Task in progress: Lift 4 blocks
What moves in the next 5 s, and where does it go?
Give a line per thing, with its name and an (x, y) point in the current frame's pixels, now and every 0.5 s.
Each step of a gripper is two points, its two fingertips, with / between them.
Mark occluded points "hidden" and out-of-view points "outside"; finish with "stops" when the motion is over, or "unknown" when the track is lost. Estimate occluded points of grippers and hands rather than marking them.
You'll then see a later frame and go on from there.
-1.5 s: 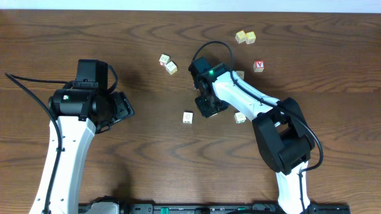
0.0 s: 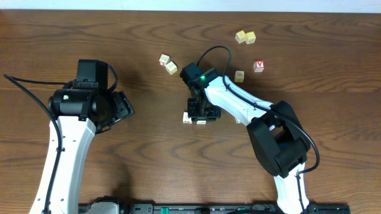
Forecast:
wooden block with green side: (240, 118) (240, 118) (240, 118) (240, 118) (239, 118) (236, 119) (228, 119) (226, 119) (222, 116) stops
robot's right gripper: (196, 120)/(205, 120) (196, 120)/(206, 120) (197, 107)/(216, 105) (225, 122)/(246, 116) (229, 123)/(247, 117) (228, 120)/(237, 118) (224, 118)/(229, 118) (220, 119)/(226, 115) (216, 120)/(223, 111) (207, 94)/(228, 88) (214, 101)/(236, 111)

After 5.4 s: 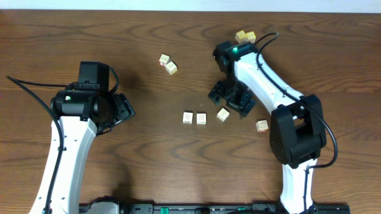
wooden block with green side: (223, 115) (222, 116) (221, 117) (218, 118) stops
robot's right gripper: (218, 105)/(240, 118) (217, 114)/(231, 122) (220, 114)/(228, 118) (210, 120)/(218, 122) (210, 121)/(218, 121) (209, 120)/(218, 120) (211, 119)/(219, 119) (211, 118)/(219, 118) (209, 114)/(222, 114) (249, 99)/(268, 100) (257, 106)/(276, 118)

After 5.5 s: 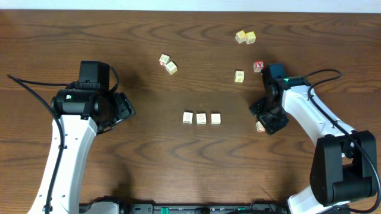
wooden block with red side: (262, 126) (262, 126) (260, 124) hidden hidden hidden hidden hidden (230, 118) stops
robot's left gripper: (105, 123)/(127, 110) (105, 123)/(127, 111) (105, 123)/(127, 111) (105, 123)/(127, 110) (105, 123)/(127, 110) (105, 123)/(127, 110) (105, 123)/(127, 110) (114, 121)/(132, 111) (157, 116)/(163, 114) (173, 121)/(174, 121) (179, 120)/(180, 120)
robot's right gripper: (256, 116)/(267, 131) (258, 120)/(266, 133) (259, 122)/(264, 130) (242, 108)/(247, 113) (228, 116)/(235, 118) (228, 118)/(236, 118) (225, 118)/(233, 118) (223, 111)/(242, 113) (248, 106)/(261, 108) (247, 117)/(247, 117) (236, 117)/(236, 117)

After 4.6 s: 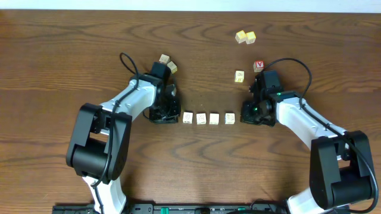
wooden block with red side: (230, 118) (230, 118) (228, 118) (226, 118) (223, 119) (222, 119) (218, 119) stops
robot's left gripper: (176, 121)/(177, 121) (179, 120)/(180, 120) (181, 120)/(182, 120) (184, 120)/(185, 120) (184, 120)/(185, 120) (183, 121)/(184, 121) (184, 121)/(185, 121) (183, 124)/(184, 124) (173, 123)/(174, 123) (201, 103)/(202, 103) (202, 110)/(203, 110)
robot's right gripper: (244, 117)/(244, 117) (236, 117)/(236, 117) (234, 117)/(234, 117) (231, 118)/(231, 118) (229, 116)/(229, 116) (227, 116)/(227, 116) (225, 116)/(225, 116) (221, 117)/(221, 117) (226, 119)/(226, 119) stops

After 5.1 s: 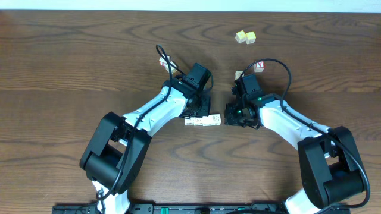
robot's left gripper: (201, 111)/(202, 111) (199, 113)/(199, 113) (188, 103)/(189, 103) (189, 110)/(190, 110) (190, 112)/(190, 112) (183, 111)/(183, 111) (184, 112)/(185, 112) (188, 114)/(189, 114) (187, 115)/(188, 115) (187, 114)/(188, 114) (184, 116)/(185, 116)

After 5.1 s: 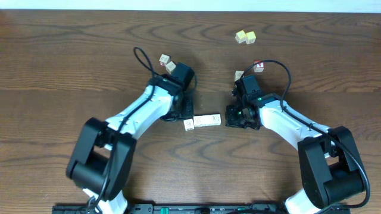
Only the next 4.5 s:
robot's left gripper: (182, 116)/(183, 116) (191, 142)/(192, 141) (191, 138)/(191, 138) (188, 135)/(189, 135) (189, 132)/(189, 131) (189, 130)/(190, 130) (189, 128)/(190, 128) (189, 129)/(190, 129) (170, 119)/(170, 118) (175, 122)/(176, 121)

